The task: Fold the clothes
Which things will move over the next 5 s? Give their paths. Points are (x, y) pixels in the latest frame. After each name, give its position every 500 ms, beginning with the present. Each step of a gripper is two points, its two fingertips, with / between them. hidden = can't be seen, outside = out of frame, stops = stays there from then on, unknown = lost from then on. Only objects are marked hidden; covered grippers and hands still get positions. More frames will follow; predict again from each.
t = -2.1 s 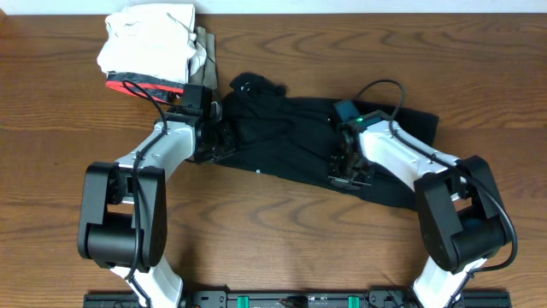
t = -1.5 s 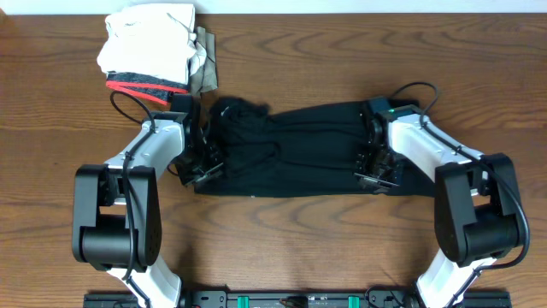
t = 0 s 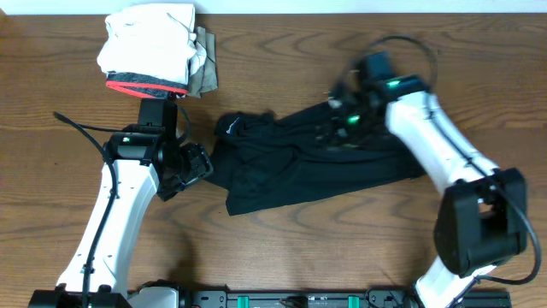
robot's left gripper: (190, 177)/(217, 161) (179, 193)/(206, 175) stops
robot's right gripper: (302, 145)/(321, 148) (262, 167)/(289, 173) (263, 165)/(290, 174) (258, 159)/(284, 169) (255, 163)/(277, 171) (253, 156)/(259, 158) (247, 138)/(254, 140) (264, 154)/(286, 160) (245, 176)/(268, 182) (237, 165)/(254, 170) (243, 159)/(243, 159)

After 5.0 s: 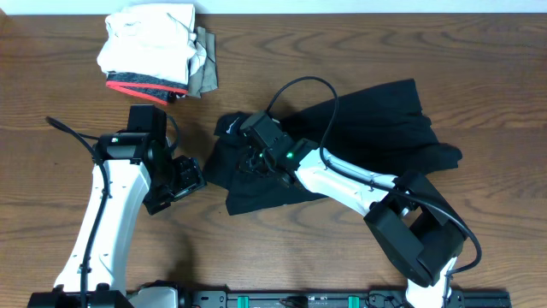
black shirt: (332, 148) (332, 148) (332, 148) (332, 148) (331, 148) (328, 149) (322, 151) stops
robot's left gripper: (180, 191)/(209, 177) (180, 190)/(209, 176) (202, 184)/(231, 175) (251, 171)/(279, 168) (260, 180)/(286, 175) (235, 184)/(262, 173) (207, 185)/(233, 170) (196, 180)/(222, 165) (224, 168)/(252, 159) (240, 181)/(267, 172) (232, 180)/(259, 169)
robot's right gripper: (243, 159)/(243, 159) (223, 141)/(250, 148) (290, 126)/(328, 136) (375, 159)/(414, 177) (405, 156)/(441, 183) (420, 148)/(453, 179) (413, 153)/(446, 182) (408, 150)/(442, 178) (409, 147)/(441, 175) (410, 145)/(441, 175) (409, 156)/(437, 184)

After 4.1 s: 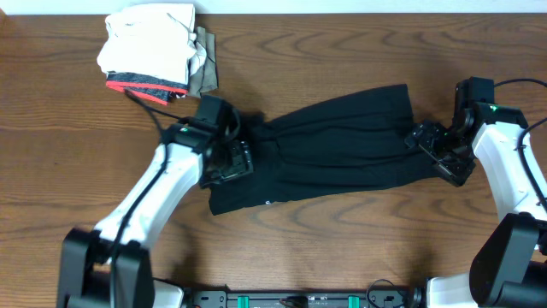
black shirt: (318, 151) (318, 151) (318, 151) (318, 151) (318, 151) (317, 150) (311, 149) (306, 150) stops
robot's left gripper: (232, 169)/(260, 160) (240, 181)/(267, 172) (230, 180)/(257, 169) (229, 181)/(256, 169) (229, 181)/(256, 169) (229, 181)/(256, 170) (216, 180)/(241, 165) (202, 179)/(226, 163) (199, 176)/(224, 161) (262, 167)/(285, 162) (301, 172)/(307, 171)
robot's right gripper: (408, 146)/(440, 174) (411, 145)/(442, 175) (409, 157)/(436, 183) (415, 159)/(430, 174) (422, 162)/(424, 164) (418, 156)/(418, 156) (423, 133)/(423, 133) (423, 134)/(424, 135) (420, 130)/(423, 132) (368, 135)/(373, 136) (371, 138)/(376, 139)

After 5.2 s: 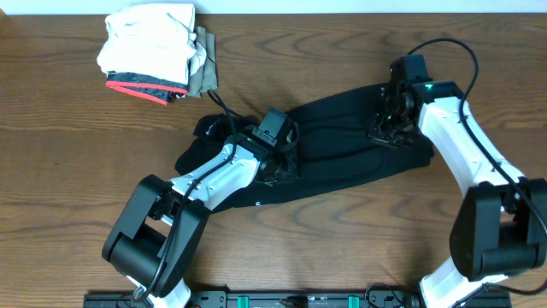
black shirt: (303, 150) (298, 150) (293, 151) (284, 149) (275, 147) (268, 146) (264, 147) (262, 148) (263, 148) (270, 147) (283, 145)
robot's left gripper: (300, 170)/(305, 169) (279, 159)/(285, 158) (269, 161)/(275, 160) (240, 161)/(246, 159) (232, 160)/(237, 158) (221, 160)/(227, 159) (215, 148)/(222, 146) (247, 165)/(255, 163) (243, 176)/(251, 173) (218, 175)/(226, 173) (211, 175)/(220, 172)
robot's right gripper: (371, 139)/(375, 140) (365, 149)/(369, 150) (348, 159)/(355, 160) (359, 160)/(369, 161) (371, 156)/(380, 157) (379, 146)/(389, 147) (358, 136)/(369, 137) (310, 150)/(321, 149) (317, 169)/(329, 168) (338, 167)/(350, 168) (362, 165)/(369, 166)

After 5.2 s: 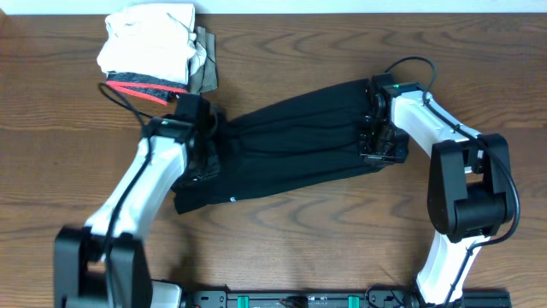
black shirt: (289, 145) (289, 145) (289, 145) (289, 145) (289, 145) (289, 145) (299, 150) (305, 155) stops
robot's left gripper: (204, 168)/(217, 164) (211, 159)/(228, 153) (217, 173)/(234, 167) (215, 172)/(237, 164) (215, 171)/(238, 163) (215, 171)/(237, 163) (223, 168)/(237, 163) (240, 164)/(255, 162) (235, 166)/(250, 164) (230, 157)/(249, 154) (233, 122)/(261, 114)
robot's right gripper: (371, 165)/(378, 165) (347, 143)/(369, 141) (350, 139)/(374, 136) (357, 145)/(392, 143) (367, 145)/(373, 144) (370, 148)/(370, 148) (384, 158)/(384, 158) (399, 184)/(399, 184) (401, 189)/(401, 189) (386, 156)/(424, 173) (383, 116)/(422, 132)

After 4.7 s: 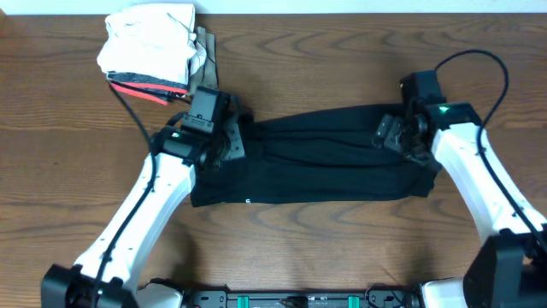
robot's left gripper: (229, 137)/(251, 133) (243, 120)/(269, 108) (240, 115)/(260, 95) (242, 117)/(258, 100) (251, 112)/(252, 111) stops
robot's right gripper: (382, 138)/(422, 155) (383, 110)/(420, 126) (374, 126)/(410, 141) (373, 126)/(408, 142) (377, 124)/(414, 139) (393, 112)/(428, 131) (417, 120)/(450, 144) (401, 130)/(425, 151) (391, 131)/(412, 151) (390, 134)/(409, 154) (391, 142)/(412, 162)

